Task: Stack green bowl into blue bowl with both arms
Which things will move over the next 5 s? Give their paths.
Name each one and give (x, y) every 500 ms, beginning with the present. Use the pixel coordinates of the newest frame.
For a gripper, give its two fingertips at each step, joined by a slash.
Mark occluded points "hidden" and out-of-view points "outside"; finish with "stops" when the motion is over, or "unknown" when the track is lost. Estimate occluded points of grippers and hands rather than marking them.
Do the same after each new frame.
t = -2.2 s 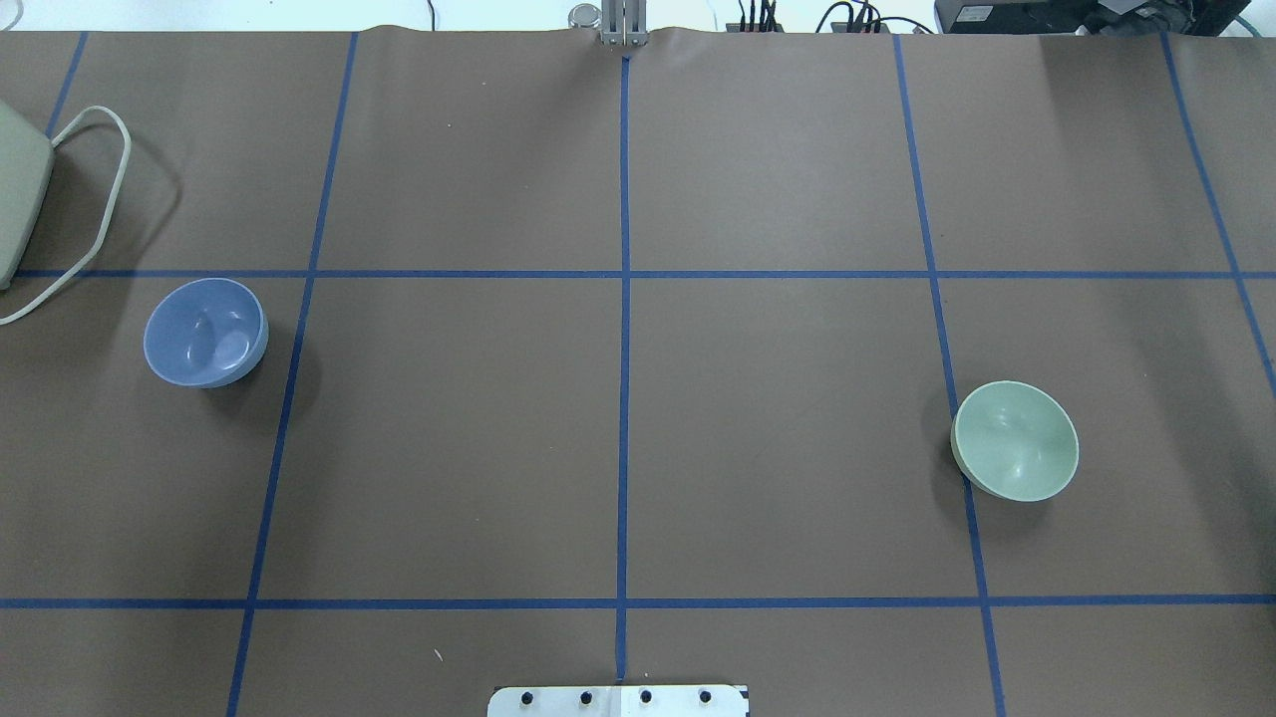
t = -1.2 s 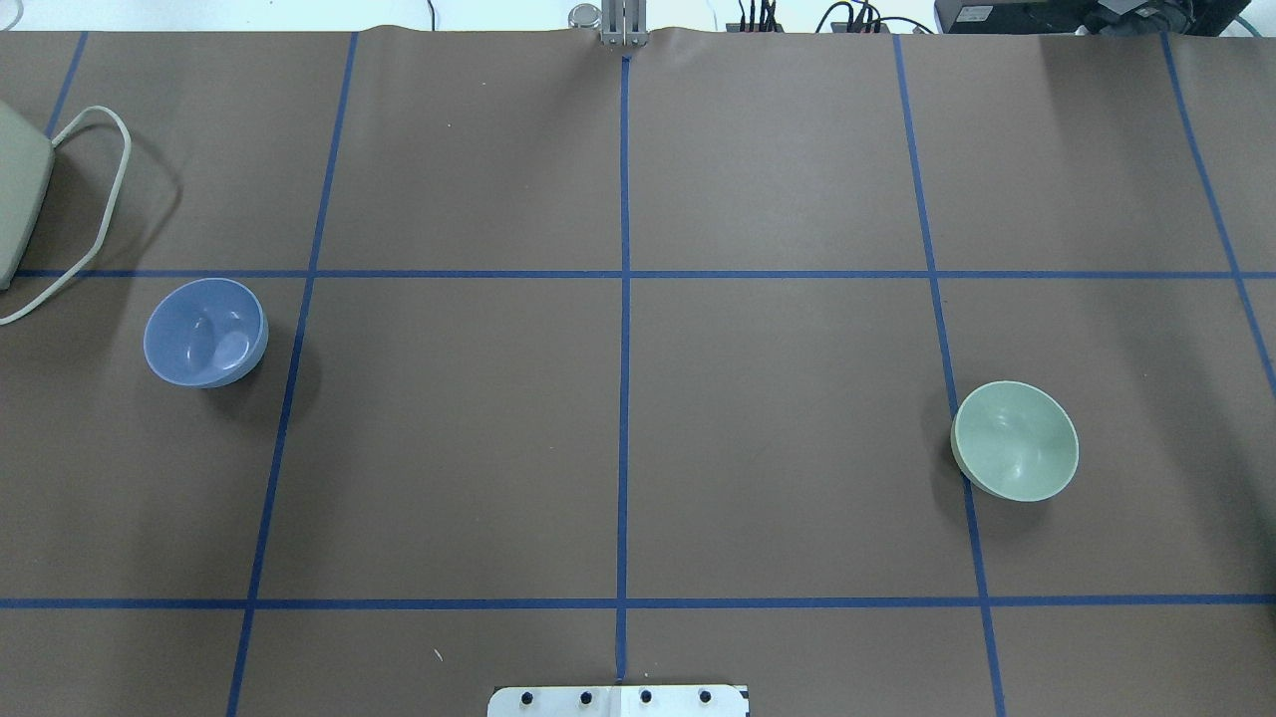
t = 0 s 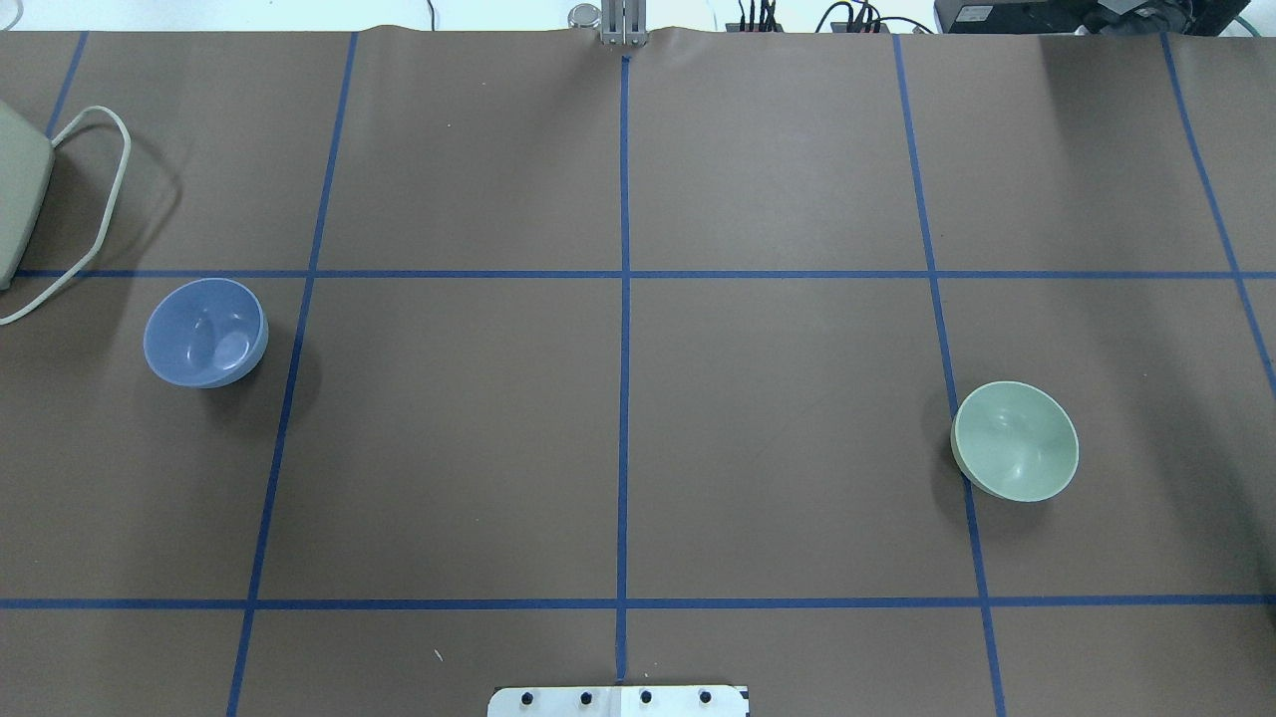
blue bowl: (205, 333) (205, 333) (209, 332) (256, 320) (303, 309) (448, 328) (590, 359) (623, 375) (632, 384) stops
robot's left gripper: outside (53, 250)/(121, 271) (122, 296)/(183, 317) (173, 318)/(180, 321) (223, 306)/(226, 308) (396, 314)/(398, 315) (545, 350)/(548, 351) (572, 366)/(575, 367) (581, 373)/(587, 374) (542, 341)/(601, 353) (356, 249)/(435, 274)
robot's right gripper: outside (1226, 203)/outside (1224, 204)/outside (1226, 206)/outside (1226, 206)/outside (1226, 205)/outside (1225, 205)/outside (1226, 206)/outside (1225, 206)/outside (1223, 208)/outside (1154, 224)/(1227, 217)

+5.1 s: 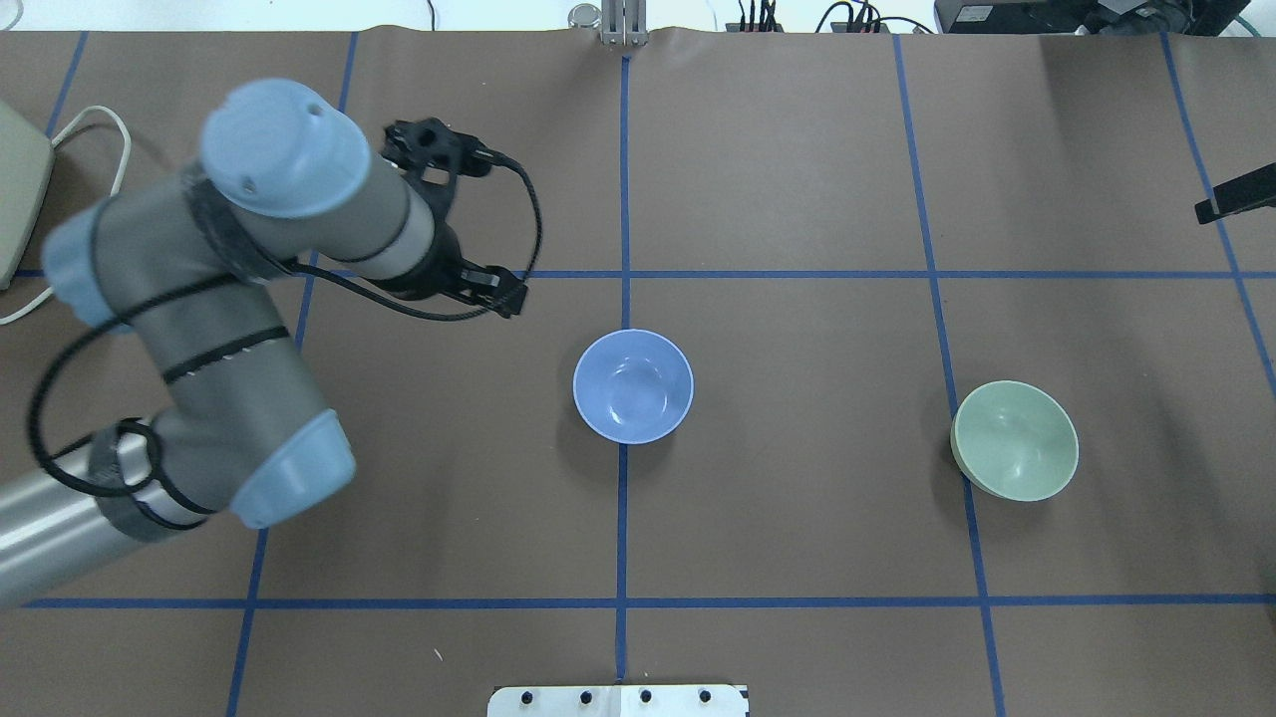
green bowl: (1015, 440) (1015, 440) (1015, 440) (1015, 440) (1015, 440) (1015, 442) (1008, 425) (962, 342) (803, 272) (654, 315) (625, 374)
robot's left gripper: (323, 232)/(402, 259) (53, 139)/(128, 177) outside outside outside outside outside outside stops
robot's right gripper: (1134, 230)/(1207, 225) (1054, 302)/(1130, 302) (1069, 351)/(1144, 350) (1057, 384)/(1131, 378) (1041, 421)/(1111, 411) (1053, 436)/(1083, 432) (1061, 428)/(1065, 428) (1020, 336)/(1023, 336) (839, 277)/(843, 278) (688, 344)/(692, 345) (681, 388)/(684, 388)

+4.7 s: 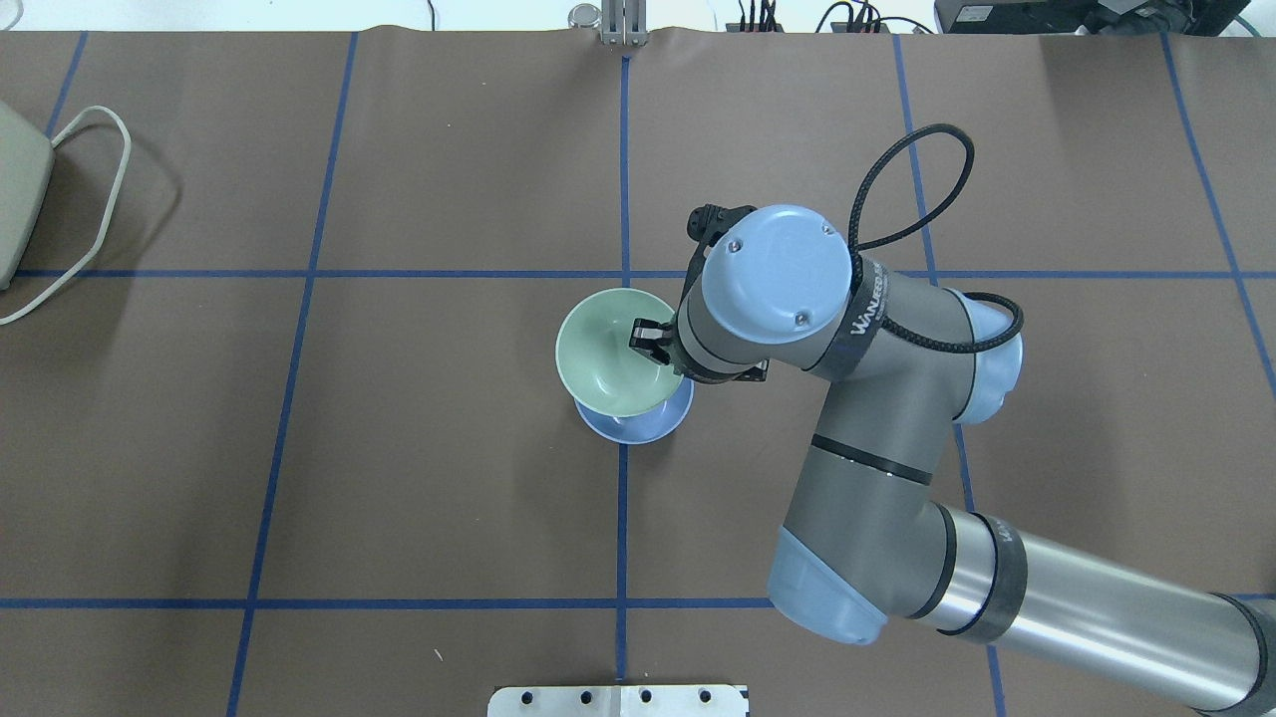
green bowl: (622, 353) (628, 380) stops
robot's right gripper: (680, 363)/(684, 364) (682, 391)/(685, 392) (689, 396)/(693, 397) (686, 395)/(693, 396) (660, 368)/(717, 381) (755, 228)/(834, 245) (998, 192)/(1076, 193) (1249, 250)/outside outside outside outside

